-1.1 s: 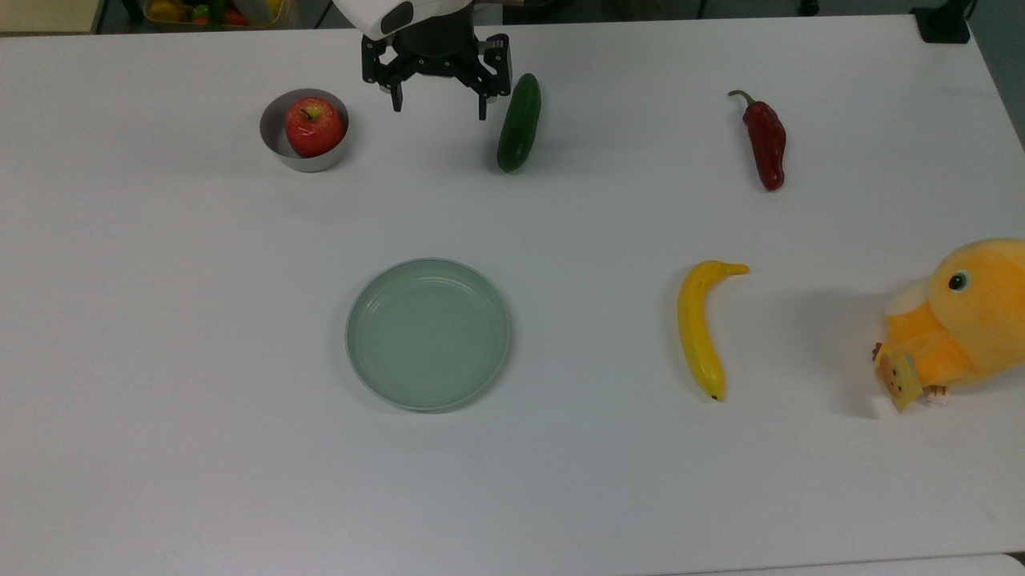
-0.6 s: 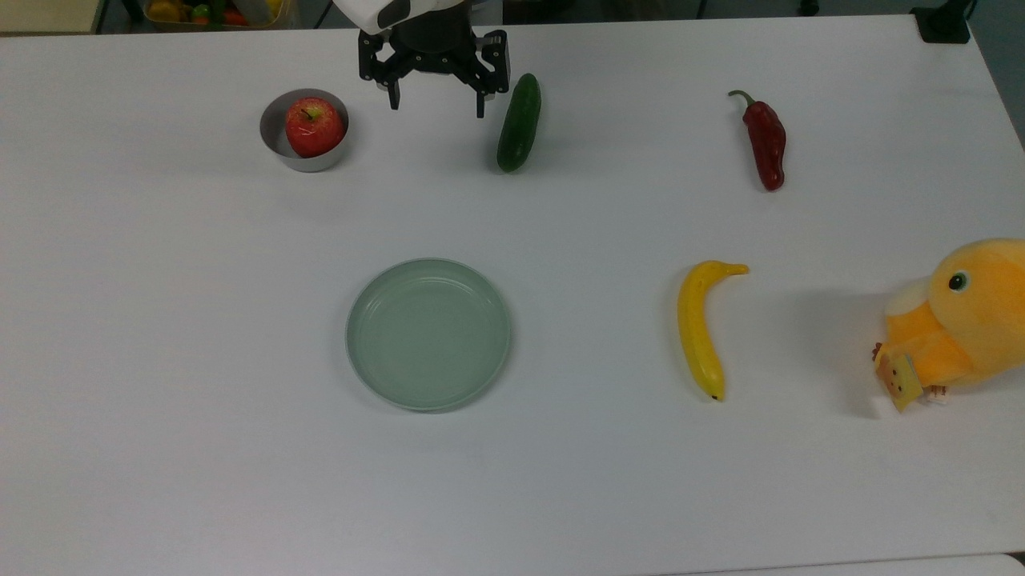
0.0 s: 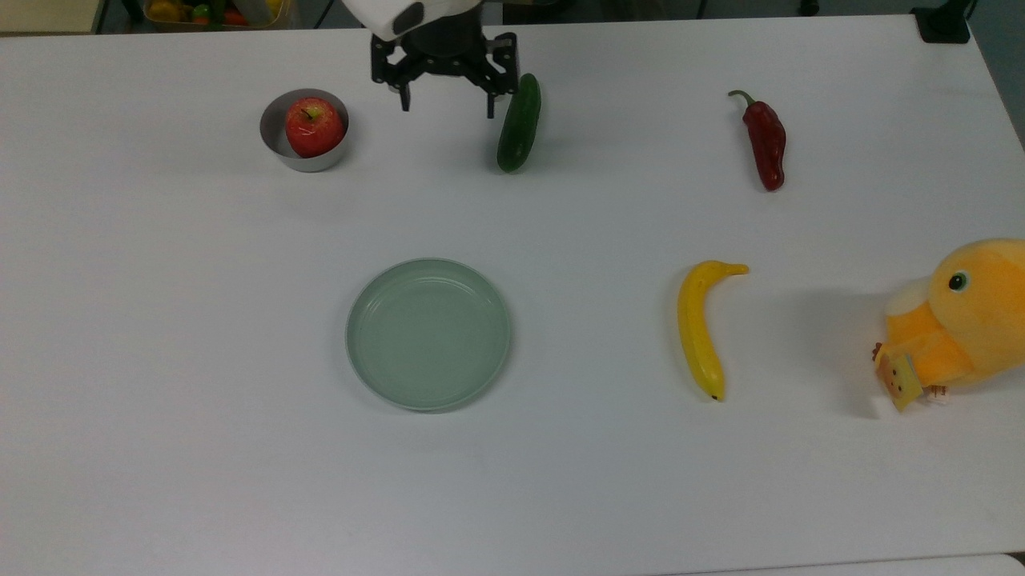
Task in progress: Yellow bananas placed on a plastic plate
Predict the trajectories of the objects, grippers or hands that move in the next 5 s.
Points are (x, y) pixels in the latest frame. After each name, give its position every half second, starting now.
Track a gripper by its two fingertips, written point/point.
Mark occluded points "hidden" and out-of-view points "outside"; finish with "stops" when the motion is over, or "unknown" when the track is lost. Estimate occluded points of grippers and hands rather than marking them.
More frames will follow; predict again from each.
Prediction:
yellow banana: (694, 326) (694, 326) (694, 326) (694, 326) (694, 326) (701, 325) (676, 325) (541, 289) (454, 311) (431, 306) (431, 310)
gripper: (409, 104)/(487, 111) (511, 143)/(590, 152) (609, 225)/(685, 235) (654, 277)/(725, 289) (671, 296)/(728, 305) (685, 305)/(706, 308) (660, 306)/(683, 311) (520, 265)/(543, 272) (437, 278)/(461, 289) (412, 267)/(480, 296) (416, 187)/(489, 213)

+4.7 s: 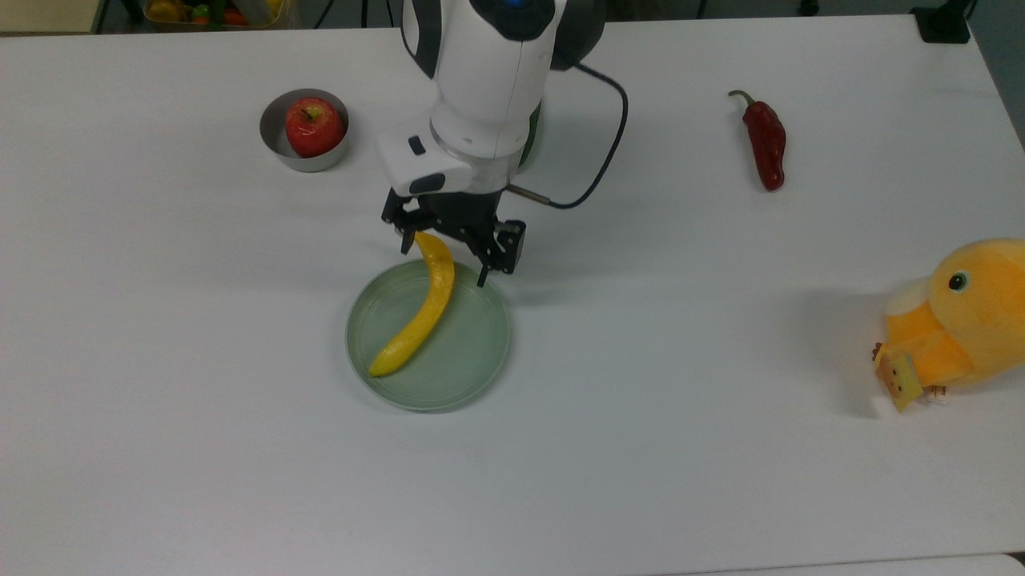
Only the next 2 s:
gripper: (409, 248)/(478, 279) (423, 121)/(502, 135) (411, 103)/(489, 115) (418, 106)/(496, 115) (417, 110)/(495, 111)

